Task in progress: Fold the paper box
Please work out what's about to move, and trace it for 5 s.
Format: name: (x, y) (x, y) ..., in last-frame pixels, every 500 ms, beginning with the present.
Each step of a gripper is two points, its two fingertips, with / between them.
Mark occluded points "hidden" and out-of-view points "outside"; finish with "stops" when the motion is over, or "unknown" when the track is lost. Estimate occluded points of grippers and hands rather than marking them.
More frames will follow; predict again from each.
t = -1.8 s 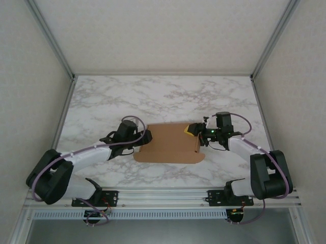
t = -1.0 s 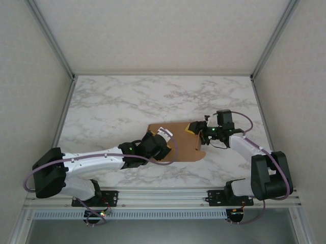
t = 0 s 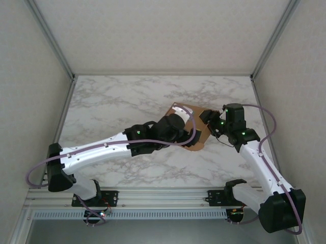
brown cardboard box: (185, 126) (186, 126) (184, 125) (183, 125) (183, 122) (183, 120) (183, 118) (183, 116) (183, 115) (182, 116) (181, 113)
robot's left gripper: (181, 122)/(198, 130) (187, 139)/(202, 151) (186, 133)/(201, 141) (186, 139)/(199, 145) (186, 139)/(196, 145) (184, 133)/(196, 140) (185, 130)/(194, 136) (181, 128)/(187, 133) (184, 129)/(184, 130) (176, 120)/(190, 131) (134, 118)/(146, 116)
robot's right gripper: (200, 117)/(204, 123) (200, 116)/(205, 123) (199, 116)/(203, 123) (198, 115)/(202, 123) (198, 115)/(202, 123) (197, 113)/(201, 120) (198, 110)/(202, 117) (199, 109)/(202, 116) (198, 107)/(201, 115) (198, 109)/(201, 117) (201, 103)/(204, 110)

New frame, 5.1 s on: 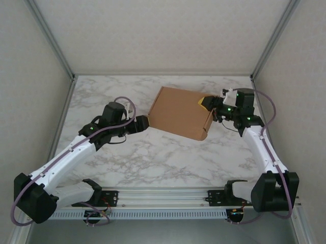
brown cardboard box: (181, 113) (176, 110) (174, 111) (173, 111) (174, 109) (176, 108) (177, 107) (177, 108) (176, 116) (173, 121) (173, 121)
robot's left gripper: (136, 124)/(147, 121) (128, 124)/(140, 121) (132, 127)/(141, 125) (138, 126)/(147, 124) (144, 127)/(148, 126) (146, 125)/(148, 125) (146, 124)/(148, 124) (131, 114)/(142, 113) (147, 116)/(163, 125) (160, 119)/(169, 138) (163, 109)/(174, 129)
robot's right gripper: (199, 103)/(202, 109) (194, 98)/(196, 103) (191, 99)/(193, 103) (189, 98)/(191, 102) (190, 96)/(191, 100) (193, 93)/(193, 98) (194, 93)/(195, 98) (195, 96)/(196, 103) (192, 111)/(193, 119) (192, 112)/(192, 121) (191, 114)/(192, 122)

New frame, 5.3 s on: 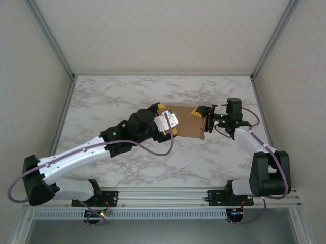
brown cardboard box: (173, 121) (174, 120) (173, 121) (172, 118) (172, 115) (169, 114) (168, 114) (169, 120) (169, 136) (171, 139) (171, 138)
robot's left gripper: (164, 108)/(174, 127) (168, 112)/(176, 129) (168, 114)/(174, 134) (170, 124)/(172, 144) (168, 115)/(171, 126) (167, 115)/(169, 122) (164, 115)/(166, 123) (166, 115)/(168, 124) (167, 131)/(167, 142) (169, 134)/(169, 145) (170, 128)/(170, 145)
robot's right gripper: (192, 113)/(192, 122) (193, 110)/(194, 118) (191, 111)/(192, 119) (191, 109)/(192, 118) (192, 107)/(192, 116) (191, 106)/(191, 115) (191, 107)/(192, 121) (209, 114)/(216, 125) (209, 121)/(218, 129) (181, 122)/(184, 124) (172, 128)/(176, 130)

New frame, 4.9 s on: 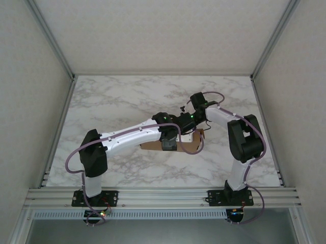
robot's left gripper: (170, 129)/(170, 145) (170, 125)/(171, 144) (171, 117)/(174, 138) (152, 94)/(170, 111) (121, 111)/(140, 116) (117, 120)/(134, 125) (120, 120)/(135, 125) (120, 120)/(136, 125) (126, 125)/(139, 130) (129, 124)/(137, 127) (137, 126)/(137, 126)
robot's right gripper: (172, 129)/(175, 131) (174, 122)/(180, 125) (179, 115)/(187, 119) (196, 104)/(205, 105) (207, 126)/(218, 125) (204, 136)/(212, 134) (202, 134)/(206, 133) (202, 135)/(204, 134) stops

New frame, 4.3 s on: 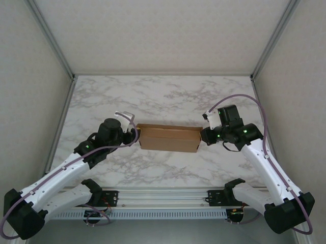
robot's left gripper: (127, 124)/(138, 128) (134, 126)/(137, 127) (137, 124)/(137, 124) (137, 125)/(137, 125) (137, 124)/(137, 124) (136, 123)/(137, 123) (136, 124)/(136, 124) (135, 124)/(135, 124) (134, 126)/(135, 126) stops
robot's right gripper: (202, 135)/(203, 134) (202, 135)/(202, 135) (201, 133)/(201, 133) (200, 130)/(200, 130) (198, 128)/(198, 128) (198, 128)/(198, 128) (198, 128)/(198, 128) (198, 130)/(198, 130) (198, 131)/(198, 131) (197, 132)/(197, 132) (195, 134)/(203, 133)

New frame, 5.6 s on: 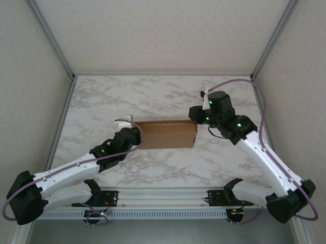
brown cardboard box: (166, 135) (165, 135) (164, 135) (164, 135) (164, 135) (164, 135) (163, 134) (162, 133) (162, 131) stops
robot's left gripper: (135, 127)/(135, 127) (135, 127)/(135, 127) (132, 129)/(137, 129) (132, 133)/(140, 133) (124, 124)/(137, 123) (129, 134)/(140, 131) (128, 134)/(137, 130) (128, 132)/(137, 128) (129, 130)/(137, 127) (131, 127)/(135, 125) (130, 129)/(134, 127)
robot's right gripper: (191, 111)/(193, 111) (188, 122)/(190, 122) (188, 124)/(189, 124) (187, 125)/(189, 125) (187, 126)/(189, 126) (187, 128)/(189, 128) (185, 127)/(192, 127) (193, 124)/(199, 125) (192, 123)/(195, 124) (191, 123)/(193, 123) (192, 126)/(193, 126)

